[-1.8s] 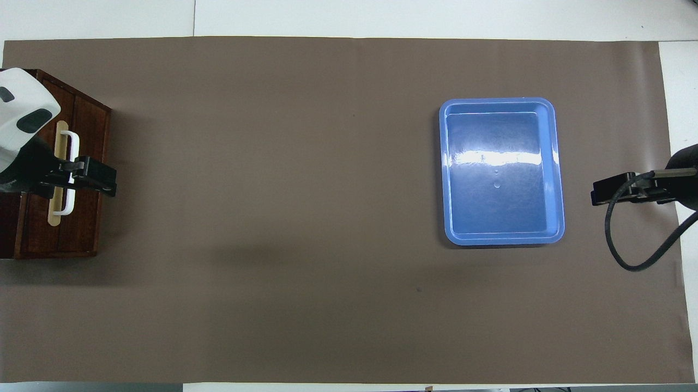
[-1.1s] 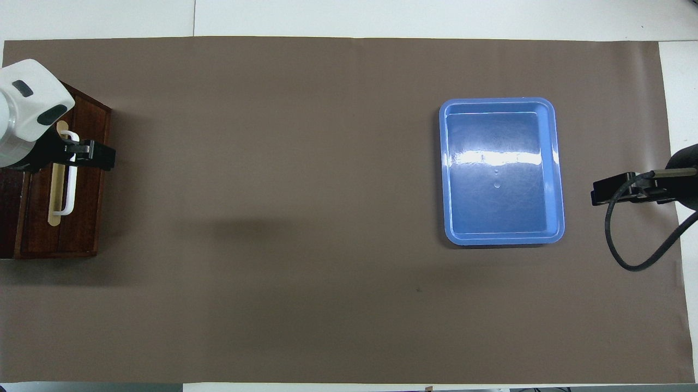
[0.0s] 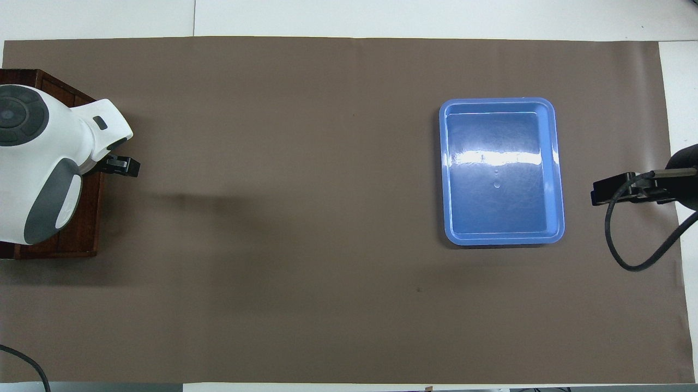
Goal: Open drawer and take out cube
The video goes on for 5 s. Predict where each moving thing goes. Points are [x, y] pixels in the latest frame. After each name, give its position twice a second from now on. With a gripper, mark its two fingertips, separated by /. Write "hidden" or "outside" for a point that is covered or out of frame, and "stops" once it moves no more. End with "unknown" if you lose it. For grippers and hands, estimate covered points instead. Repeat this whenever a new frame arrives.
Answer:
wooden drawer with white handle: [62, 169] [62, 169] [63, 169] [70, 167] [82, 167] [88, 167] stops
yellow cube: hidden hidden hidden [60, 171] [80, 171] [91, 171] hidden [97, 172] stops
robot's left gripper: [123, 168]/[72, 158] [111, 170]/[61, 163] [126, 169]/[77, 166] [172, 162]/[127, 164] [203, 162]/[159, 164] [205, 163]/[161, 166] [198, 158]/[152, 163] [189, 145]/[141, 159] [100, 122]/[65, 160] [67, 121]/[55, 166] [74, 147]/[72, 191]

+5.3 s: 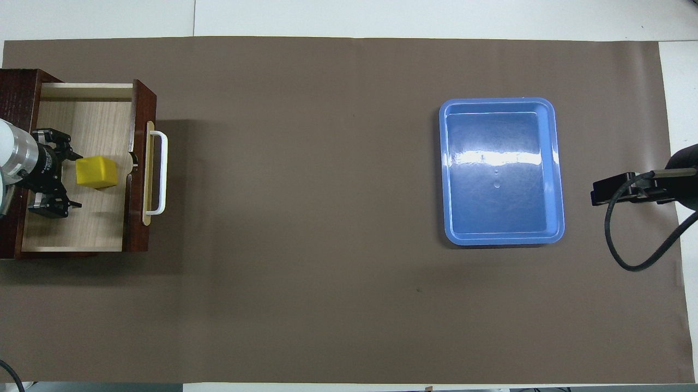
yellow cube: [97, 172] [97, 172] [98, 171] [98, 159] [149, 150] [246, 159] [301, 167] [317, 170] stops
robot's left gripper: [77, 157]/[76, 200] [83, 155]/[85, 198] [90, 159]/[93, 186] [85, 147]/[90, 173] [129, 131]/[135, 159] [246, 155]/[252, 183] [298, 157]/[307, 184] [304, 154]/[314, 181] stops
robot's right gripper: [657, 196]/[596, 198] [685, 172]/[623, 167] [679, 173]/[628, 140] [617, 166]/[590, 117] [519, 135]/[509, 85] [448, 141]/[444, 89] [431, 159]/[422, 110] [396, 153]/[388, 107] [387, 152]/[376, 107] [375, 158]/[363, 112] [364, 158]/[354, 113]

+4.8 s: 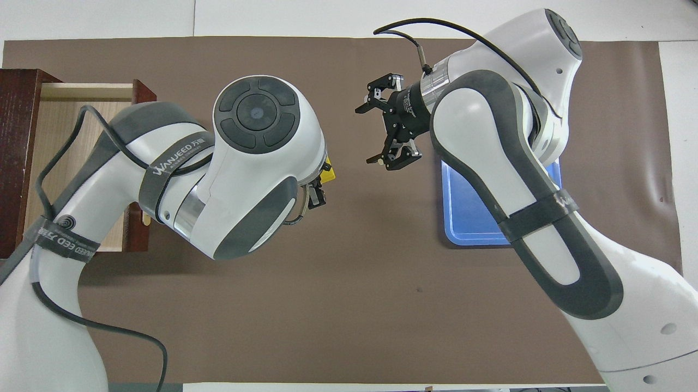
wooden drawer with white handle: [91, 167] [91, 167] [91, 167] [91, 167] [91, 167] [91, 167] [91, 167] [91, 167] [91, 167] [85, 166] [69, 166]
yellow cube: [317, 169] [317, 169] [317, 169] [317, 169] [315, 166] [314, 161] [319, 153] [376, 133] [473, 113] [498, 145] [504, 168]
robot's left gripper: [304, 155]/[314, 182] [304, 155]/[313, 181] [304, 155]/[313, 181] [303, 155]/[313, 181] [300, 151]/[310, 177] [300, 150]/[310, 177] [274, 134]/[292, 178] [206, 121]/[216, 165] [162, 120]/[161, 164] [136, 117]/[130, 161] [91, 117]/[80, 161]
robot's right gripper: [370, 158]/[360, 112] [356, 163]/[345, 117] [339, 176]/[325, 130] [332, 181]/[318, 136] [325, 174]/[317, 148] [326, 173]/[317, 147] [331, 168]/[322, 141] [393, 127]/[388, 99] [495, 122]/[496, 98] [497, 160]/[497, 138] [509, 181]/[508, 160]

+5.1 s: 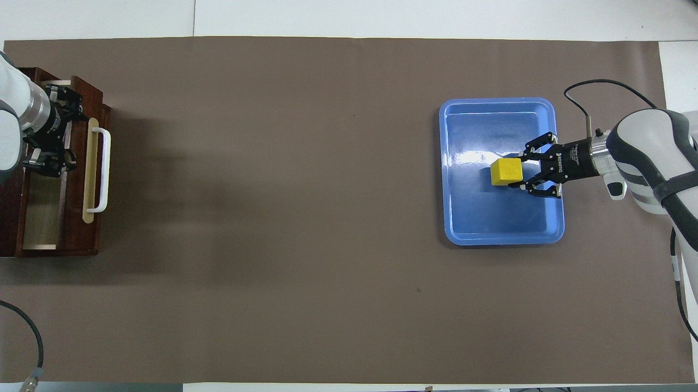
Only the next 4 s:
robot's left gripper: [83, 118]/[71, 161] [56, 120]/[41, 163] [56, 120]/[41, 164] [73, 123]/[54, 166] [103, 120]/[83, 165] [75, 128]/[64, 171] [59, 128]/[48, 171] [70, 130]/[52, 172] [104, 149]/[62, 184]
robot's right gripper: [509, 183]/[508, 162] [511, 186]/[510, 165] [512, 186]/[512, 158] [544, 178]/[538, 135] [638, 186]/[596, 148] [696, 190]/[634, 184] [690, 194]/[628, 197] [687, 198]/[625, 202] [690, 201]/[628, 204]

